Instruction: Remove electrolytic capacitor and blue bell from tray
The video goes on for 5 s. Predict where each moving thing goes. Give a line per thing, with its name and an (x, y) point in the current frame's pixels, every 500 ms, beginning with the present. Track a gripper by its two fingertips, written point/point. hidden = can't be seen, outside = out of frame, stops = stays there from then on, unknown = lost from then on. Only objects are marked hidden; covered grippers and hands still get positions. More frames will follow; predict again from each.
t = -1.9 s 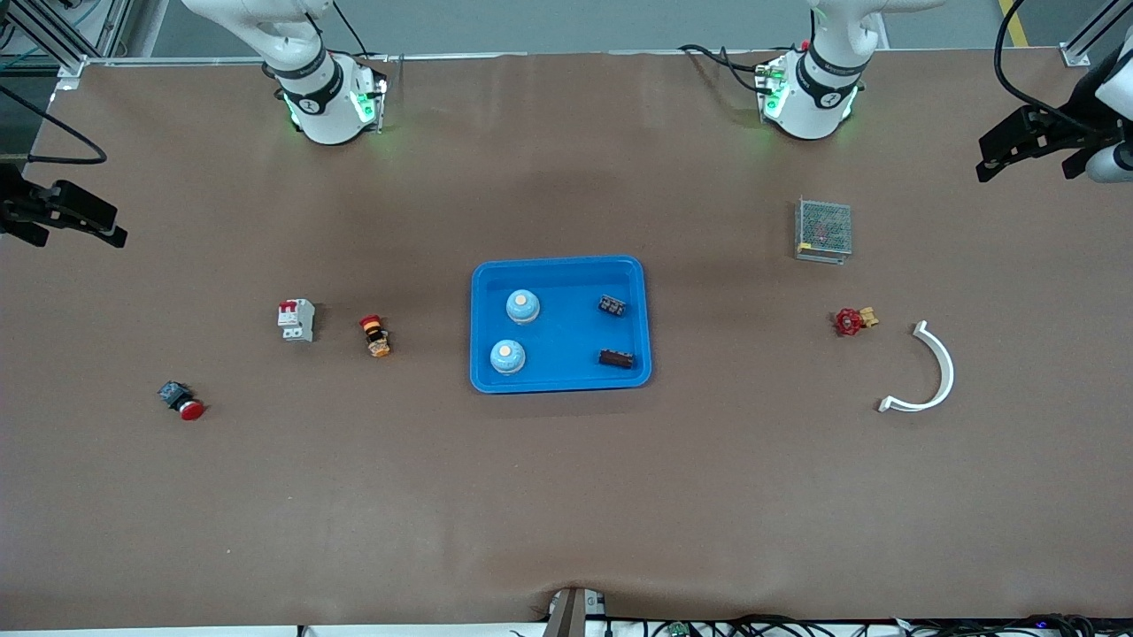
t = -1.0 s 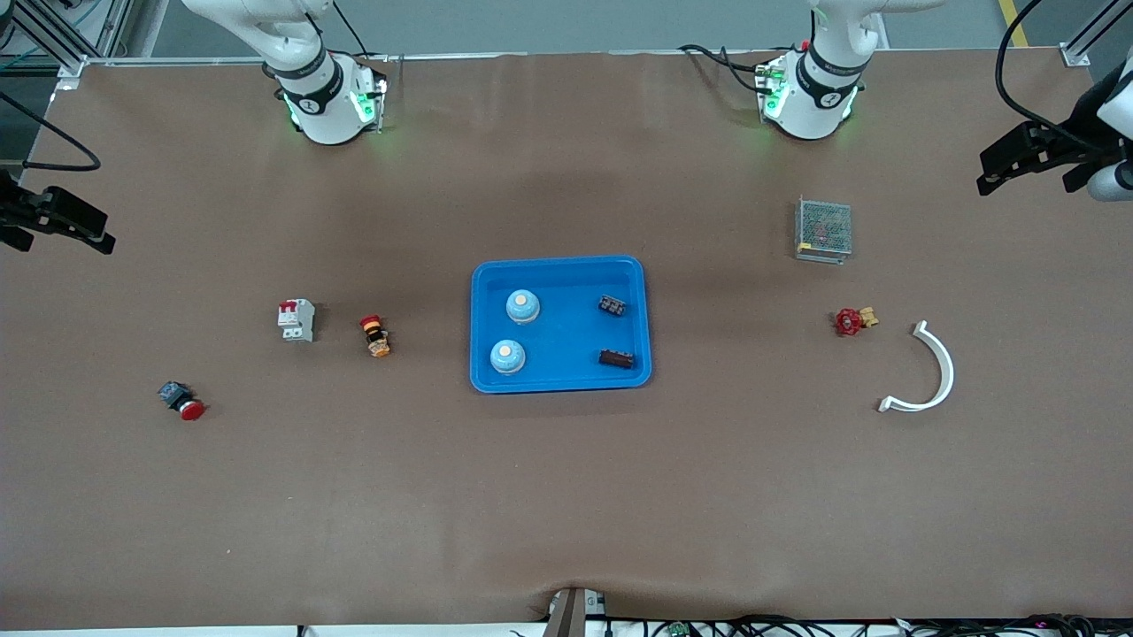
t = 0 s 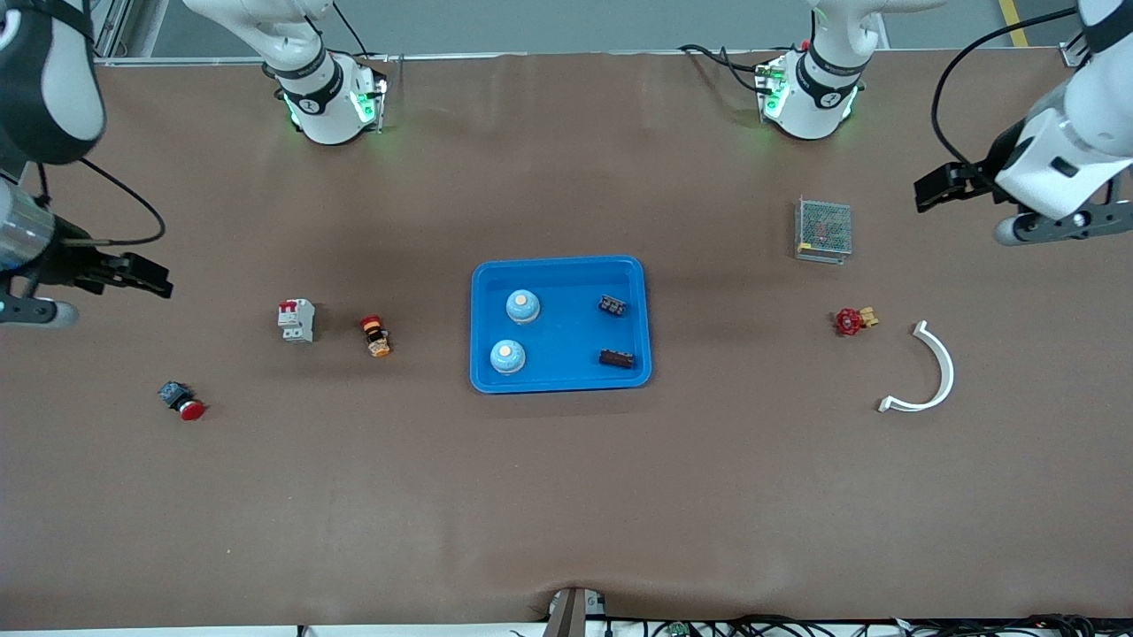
robot's left gripper: (920, 207)/(989, 199) (873, 223)/(938, 215) (823, 236)/(881, 222) (765, 252)/(816, 230) (714, 277)/(755, 248) (668, 295)/(697, 265) (635, 305)/(653, 279) (615, 313)/(627, 289) (606, 318)/(616, 295) (607, 314)/(613, 298) (608, 323)/(613, 309)
robot's right gripper: (107, 289)/(169, 292) (222, 308)/(275, 320) (345, 317)/(384, 343) (428, 303)/(452, 342) (474, 321)/(487, 364) (486, 338)/(498, 381) (495, 334)/(508, 376) (506, 339)/(516, 368) (484, 334)/(500, 363) (410, 346)/(441, 365) (352, 372)/(385, 384)

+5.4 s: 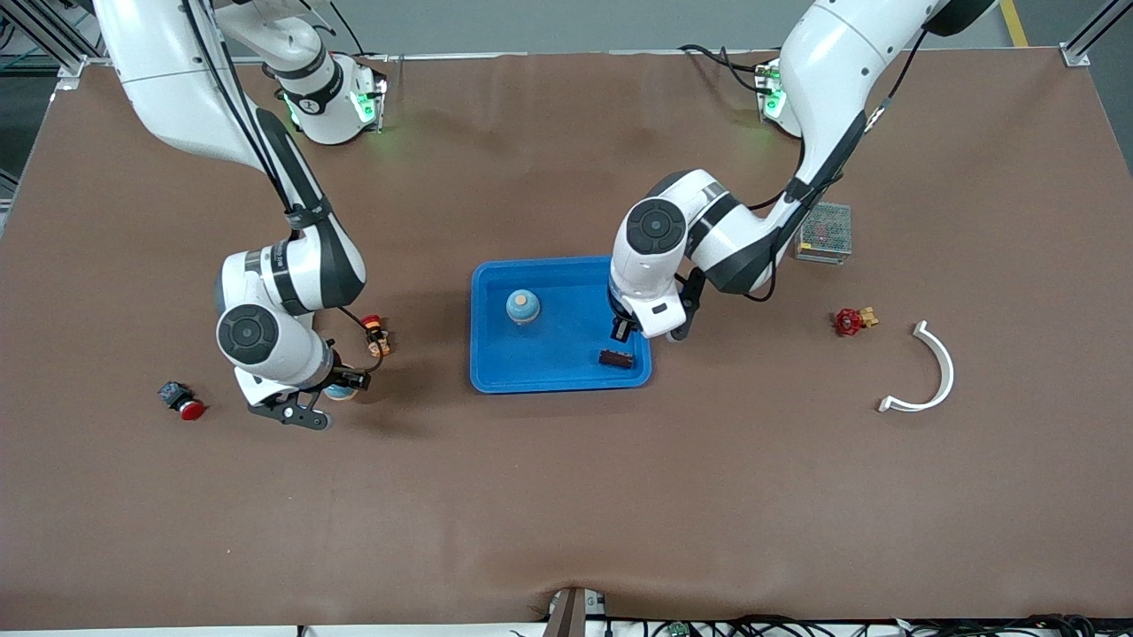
blue bell: (340, 384) (319, 386) (317, 384) (315, 382) (315, 382) (315, 382) (315, 382) (315, 382) (316, 382) (326, 384) (326, 384)
robot's left gripper: (622, 330)/(628, 314) (652, 325)/(657, 308) (690, 319)/(696, 302) (741, 301)/(749, 284) (786, 285)/(798, 270) (815, 275)/(829, 263) (816, 281)/(830, 270) (820, 290)/(834, 280) stops
robot's right gripper: (326, 375)/(359, 383) (305, 379)/(337, 384) (303, 377)/(334, 382) (301, 376)/(332, 380) (300, 376)/(331, 381) (301, 376)/(332, 381) (301, 377)/(332, 381) (301, 377)/(332, 381) (293, 373)/(336, 382) (328, 364)/(365, 385) (321, 345)/(358, 371)

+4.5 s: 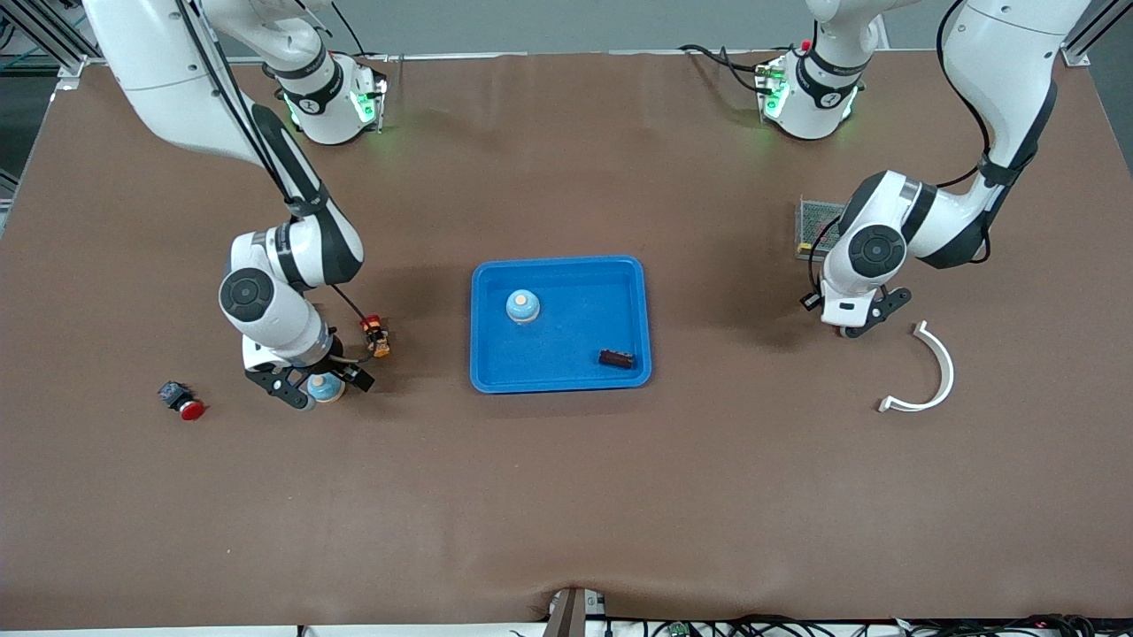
robot's left gripper: (820, 297)/(833, 287) (818, 298)/(833, 287) (818, 312)/(851, 285) (817, 322)/(851, 292) (804, 331)/(838, 297) (764, 337)/(792, 297) (714, 350)/(732, 305) (662, 359)/(675, 312) (634, 368)/(641, 330) (615, 365)/(620, 337) (609, 365)/(614, 340)
robot's right gripper: (327, 364)/(364, 385) (321, 346)/(358, 371) (331, 335)/(362, 367) (403, 310)/(420, 351) (459, 283)/(466, 326) (488, 284)/(491, 327) (498, 292)/(500, 333) (521, 285)/(525, 326) stops

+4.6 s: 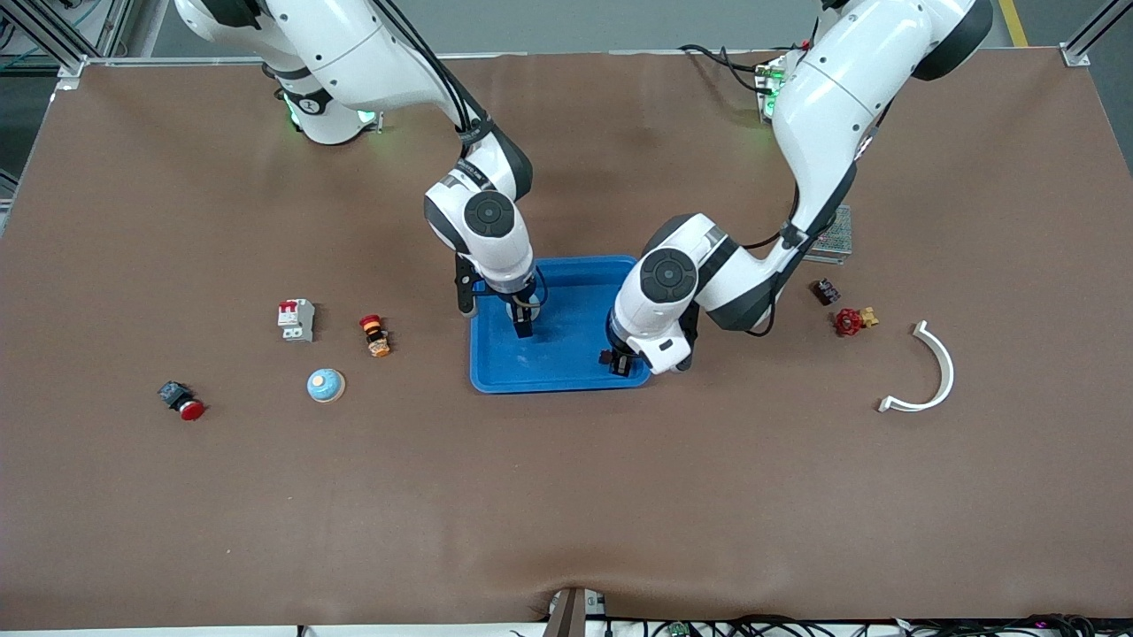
blue bell: (522, 306) (516, 310) (509, 314) (503, 318) (442, 332) (370, 345) (292, 355) (246, 362) (225, 371) (230, 372) (238, 373)
robot's left gripper: (614, 365)/(619, 337) (610, 365)/(614, 341) (610, 367)/(614, 344) (611, 363)/(613, 350) (610, 366)/(612, 352) (619, 361)/(622, 347) (655, 352)/(659, 337) (686, 350)/(692, 335) (710, 350)/(717, 336) (738, 351)/(746, 336) (783, 350)/(792, 337)
robot's right gripper: (522, 289)/(527, 329) (521, 289)/(529, 328) (523, 297)/(529, 324) (505, 303)/(516, 329) (438, 315)/(459, 339) (363, 341)/(392, 358) (279, 346)/(310, 357) (235, 356)/(267, 363) (211, 366)/(244, 371) (221, 367)/(251, 373) (227, 368)/(256, 374)

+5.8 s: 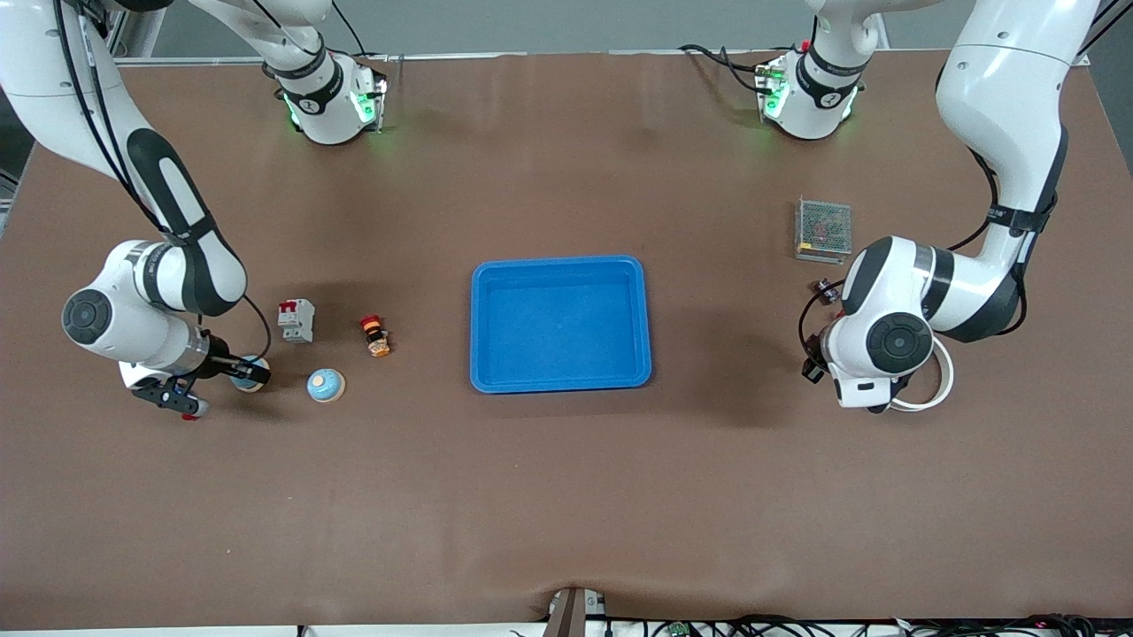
robot's left gripper: (816, 354)/(825, 342) (834, 359)/(844, 348) (843, 358)/(854, 348) (854, 360)/(865, 350) (860, 361)/(871, 351) (859, 362)/(873, 350) (849, 374)/(884, 343) (853, 388)/(887, 355) (862, 396)/(899, 361) (891, 398)/(935, 365) (927, 397)/(981, 368)
robot's right gripper: (238, 369)/(265, 377) (240, 373)/(266, 382) (235, 376)/(263, 384) (230, 375)/(257, 383) (215, 376)/(254, 388) (194, 381)/(236, 391) (165, 404)/(215, 407) (105, 380)/(166, 383) (104, 361)/(170, 364) (46, 329)/(121, 334) (16, 289)/(95, 295)

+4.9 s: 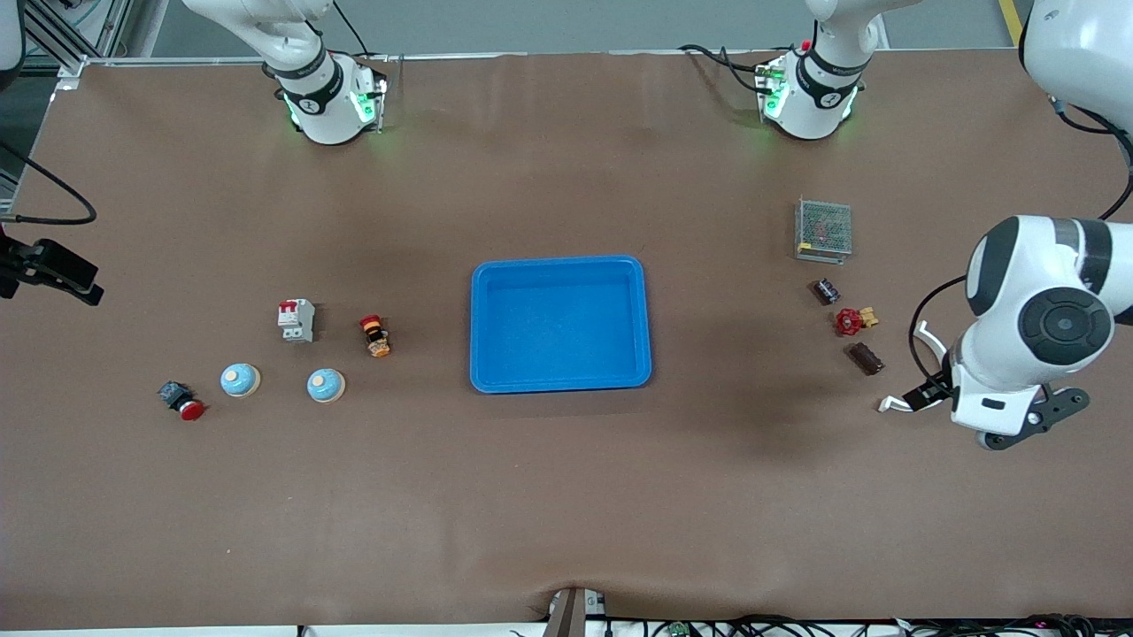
robot's left gripper: (922, 398)/(974, 368) (957, 388)/(1017, 363) (966, 374)/(1030, 351) (969, 358)/(1036, 336) (971, 349)/(1038, 326) (962, 347)/(1030, 326) (963, 340)/(1032, 319) (961, 310)/(1035, 295) (953, 267)/(1026, 258) (958, 223)/(1032, 216) (956, 201)/(1032, 195)
robot's right gripper: (18, 293)/(97, 299) (18, 266)/(97, 273) (40, 264)/(113, 269) (56, 249)/(124, 254) (59, 249)/(126, 254) (59, 250)/(126, 254) (49, 253)/(116, 261) stops

